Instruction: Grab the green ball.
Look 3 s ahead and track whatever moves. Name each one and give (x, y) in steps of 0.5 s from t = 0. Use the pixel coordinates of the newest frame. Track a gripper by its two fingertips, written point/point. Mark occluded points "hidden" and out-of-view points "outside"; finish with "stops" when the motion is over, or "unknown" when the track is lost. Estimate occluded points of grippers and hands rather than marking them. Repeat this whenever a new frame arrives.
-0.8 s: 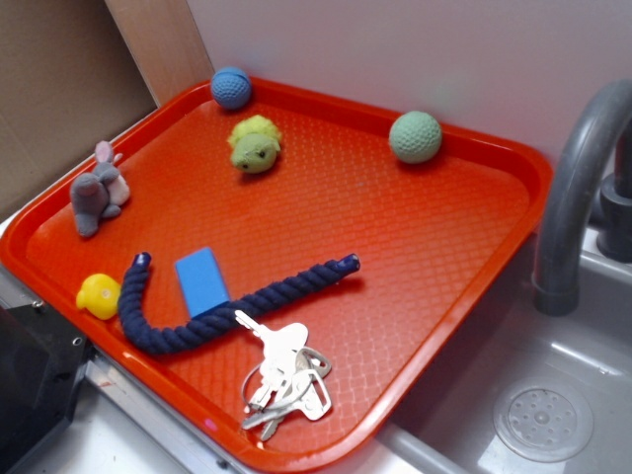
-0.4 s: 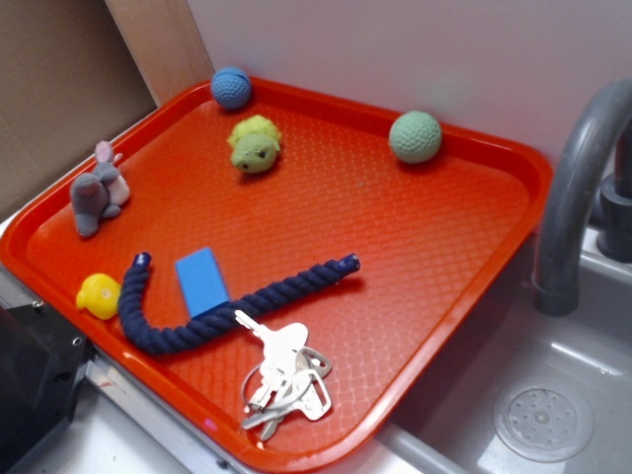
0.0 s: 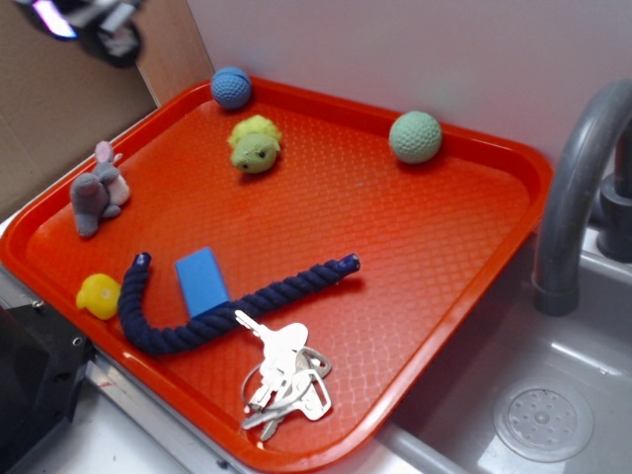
green dimpled ball: (415, 137) (415, 137) (415, 137) (415, 137) (417, 137) (418, 129) (408, 92)
black robot gripper: (124, 59)/(148, 0) (229, 114)/(250, 50) (333, 168)/(352, 100) (388, 174)/(404, 109) (419, 183)/(431, 119) (423, 174)/(430, 115) (405, 138)/(419, 79)

